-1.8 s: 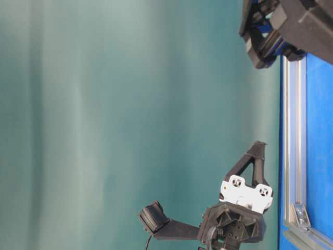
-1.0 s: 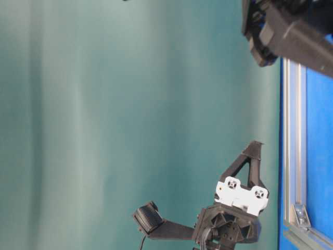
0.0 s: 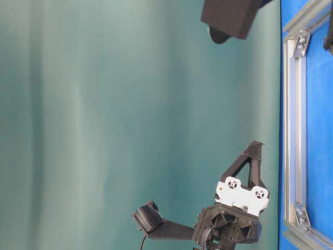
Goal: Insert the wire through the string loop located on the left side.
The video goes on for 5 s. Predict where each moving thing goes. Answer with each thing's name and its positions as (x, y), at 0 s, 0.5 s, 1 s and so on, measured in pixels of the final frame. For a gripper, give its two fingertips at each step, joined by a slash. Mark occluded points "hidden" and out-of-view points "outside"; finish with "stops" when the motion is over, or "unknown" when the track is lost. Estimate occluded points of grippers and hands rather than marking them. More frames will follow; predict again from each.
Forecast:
black wire with USB plug: hidden hidden hidden hidden hidden hidden hidden hidden (330, 180) (329, 175) (331, 221)
left gripper: (254, 141)/(261, 143) (256, 142)/(263, 144) (257, 142)/(264, 144) (255, 143)/(262, 145) (254, 144)/(260, 146) (254, 145)/(261, 147) (254, 145)/(261, 147) (256, 146)/(262, 148) (258, 148)/(264, 150) stops
right gripper: outside outside outside outside outside outside outside outside (325, 147)/(331, 143) (324, 146)/(331, 142) (328, 176)/(332, 173)

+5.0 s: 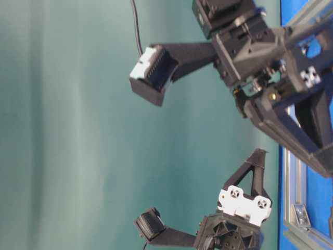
left gripper: (259, 149)/(265, 151) (257, 149)/(263, 151) (257, 149)/(263, 151) (257, 149)/(263, 151) (257, 149)/(263, 151) (257, 149)/(263, 151) (256, 149)/(263, 151) (256, 150)/(263, 152) (255, 157)/(262, 159) (254, 180)/(261, 182) outside

